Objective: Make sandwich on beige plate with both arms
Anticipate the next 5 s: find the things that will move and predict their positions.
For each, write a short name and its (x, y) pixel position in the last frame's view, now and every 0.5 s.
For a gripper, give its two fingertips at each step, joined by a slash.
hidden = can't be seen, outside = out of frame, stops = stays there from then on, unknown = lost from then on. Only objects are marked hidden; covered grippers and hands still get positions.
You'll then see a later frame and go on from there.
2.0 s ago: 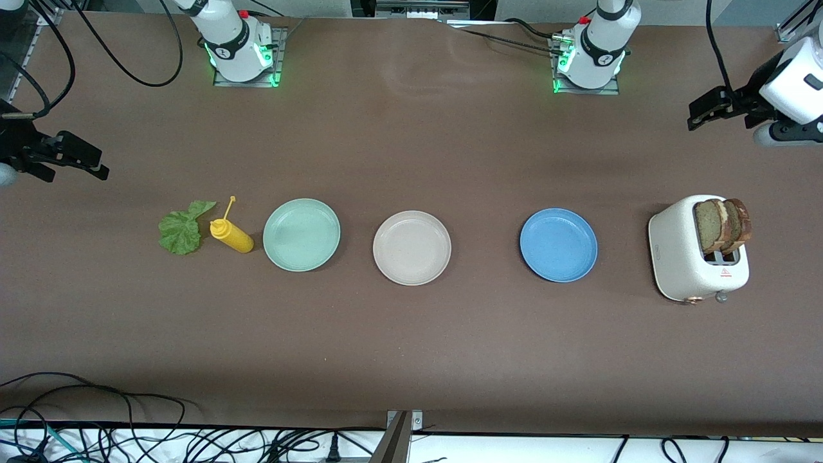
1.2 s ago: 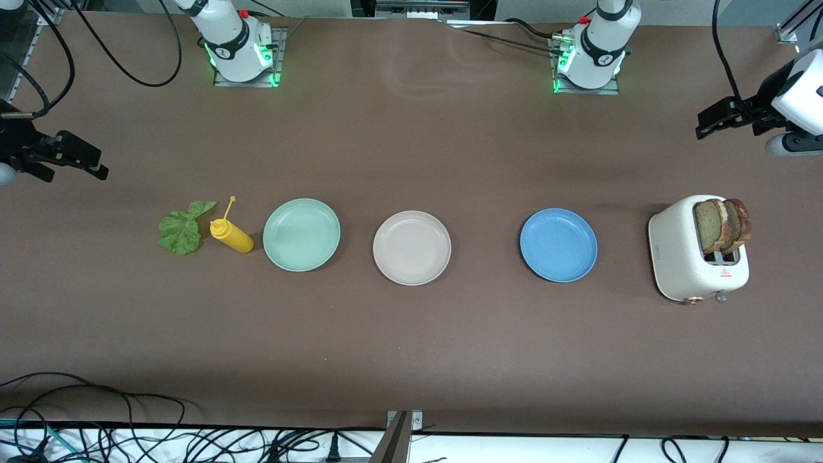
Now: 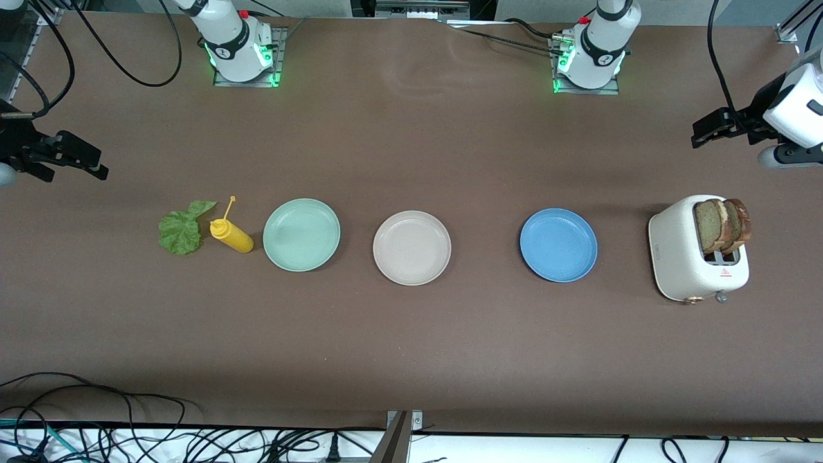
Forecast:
robot's left gripper: (695, 142)/(747, 139) (692, 149)/(743, 146) (692, 149)/(743, 146) (690, 151)/(742, 147) (690, 151)/(741, 148) (689, 152)/(740, 149) (688, 153)/(739, 150) (688, 153)/(739, 150) (688, 153)/(739, 150) (688, 153)/(739, 150) (693, 169)/(743, 164)

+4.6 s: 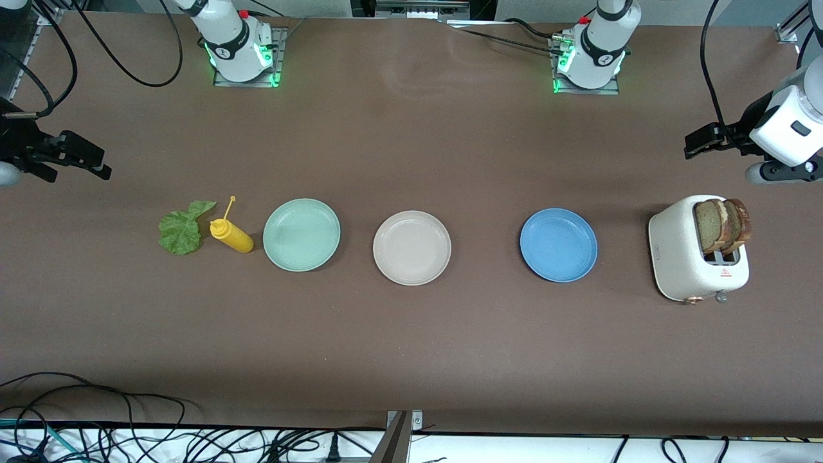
bread slice: (709, 228) (709, 228) (709, 228) (709, 228) (709, 228) (709, 228) (708, 228) (706, 228) (704, 228) (710, 227) (664, 216)
robot's left gripper: (688, 153)/(739, 150) (695, 174)/(744, 170) (709, 205)/(757, 202) (697, 230)/(741, 227) (694, 233)/(737, 232) (691, 231)/(734, 231) (690, 227)/(730, 228) (696, 220)/(714, 221) (703, 220)/(709, 220) (717, 219)/(721, 220) (693, 203)/(697, 204)

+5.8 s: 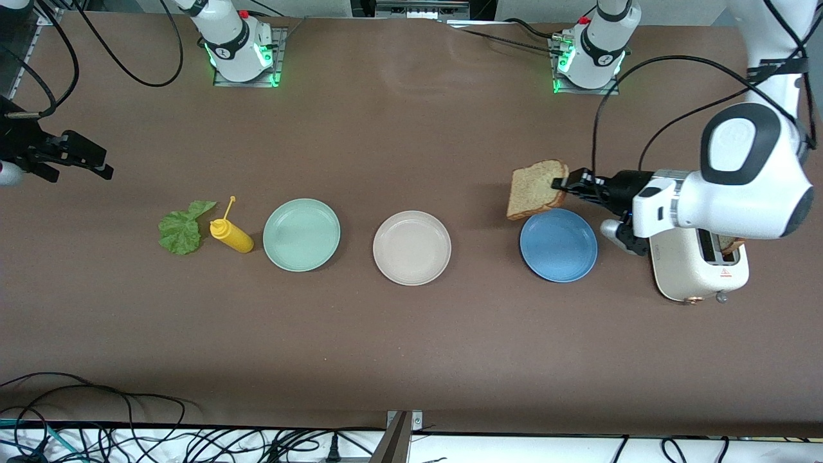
bread slice: (538, 189) (478, 209) (442, 223) (427, 230) (412, 236) (403, 242) (400, 245) (403, 247) (410, 249) stops
robot's left gripper: (556, 183)/(558, 184) (492, 201)/(494, 202) (452, 215)/(455, 216) (440, 215)/(443, 215) (423, 226)/(425, 226) (415, 233)/(417, 233) (410, 236)/(412, 236) (410, 236)/(415, 237) (412, 240)/(432, 244) (419, 240)/(443, 247) (435, 239)/(461, 247)
robot's right gripper: (58, 177)/(108, 175) (58, 177)/(108, 175) (58, 177)/(108, 175) (58, 177)/(107, 175) (57, 177)/(107, 175) (60, 177)/(109, 175) (66, 182)/(114, 180) (71, 190)/(116, 190) (91, 203)/(135, 204) (141, 216)/(178, 216) (165, 219)/(198, 222)

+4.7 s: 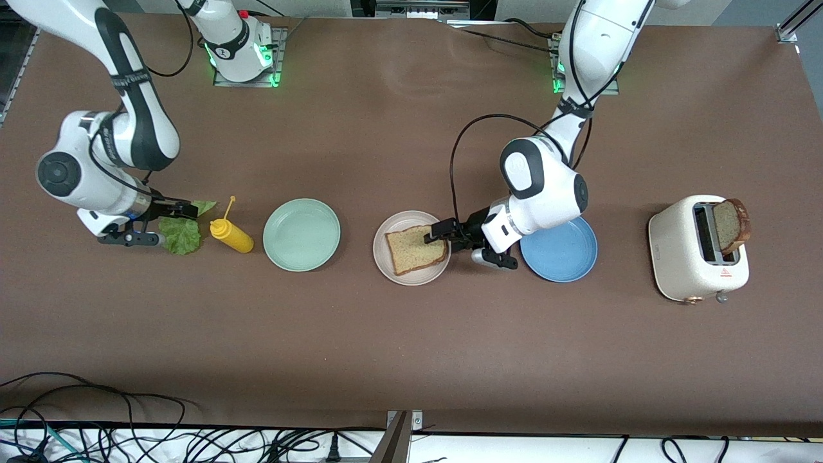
green lettuce leaf: (183, 229) (184, 229) (182, 228) (181, 228) (169, 225) (175, 219) (240, 216) (313, 220) (359, 228) (404, 236) (407, 241)
robot's left gripper: (425, 240)/(449, 248) (441, 237)/(470, 245) (505, 233)/(536, 239) (567, 216)/(605, 218) (628, 218)/(672, 217) (676, 187)/(727, 184) (688, 181)/(740, 177) (686, 183)/(738, 178) stops
robot's right gripper: (155, 215)/(190, 217) (168, 220)/(199, 223) (186, 224)/(197, 225) (180, 225)/(185, 225) (160, 224)/(165, 225) (153, 215)/(159, 216) (240, 205)/(246, 207) (315, 218)/(320, 221) (369, 225)/(373, 228) (402, 230)/(406, 233) (403, 229)/(407, 231)

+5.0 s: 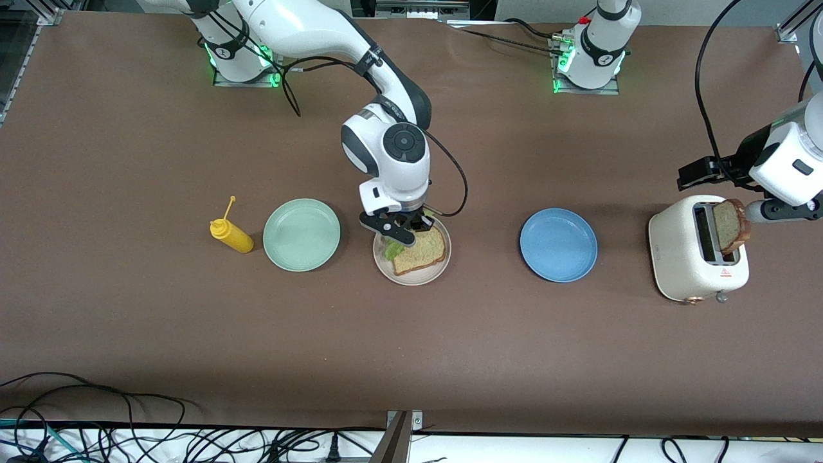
robot's left gripper: (681, 184)/(732, 181) (681, 184)/(732, 181) (681, 184)/(732, 181) (680, 184)/(731, 181) (676, 183)/(728, 180) (670, 171)/(721, 168) (669, 170)/(720, 167) (669, 170)/(720, 166) (659, 167)/(711, 164) stops
robot's right gripper: (403, 228)/(408, 231) (401, 234)/(419, 241) (390, 239)/(422, 254) (336, 242)/(375, 255) (243, 232)/(290, 237) (142, 211)/(188, 205) (117, 199)/(149, 180) (149, 220)/(171, 193) (177, 239)/(194, 209) (198, 246)/(212, 214) (221, 249)/(233, 216)

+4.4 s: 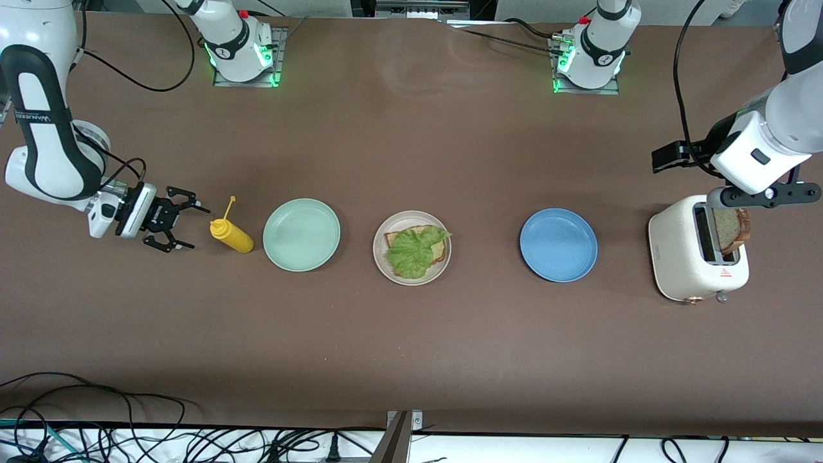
yellow mustard bottle: (231, 235) (232, 234) (233, 233) (233, 232) (224, 236) (223, 236) (228, 231) (250, 223) (281, 221) (298, 227) (315, 233)
robot's left gripper: (656, 166)/(707, 164) (653, 166)/(705, 164) (661, 168)/(712, 164) (655, 171)/(705, 168) (653, 178)/(703, 174) (654, 179)/(705, 176) (653, 180)/(704, 177) (655, 189)/(705, 185) (682, 185)/(733, 179) stops
robot's right gripper: (193, 245)/(208, 213) (217, 248)/(229, 215) (228, 249)/(239, 218) (236, 242)/(240, 230) (228, 242)/(229, 240) (225, 241)/(226, 240) (224, 234)/(225, 232) (242, 228)/(243, 226) (292, 221)/(293, 220) (332, 233)/(332, 231) (336, 235)/(336, 234)

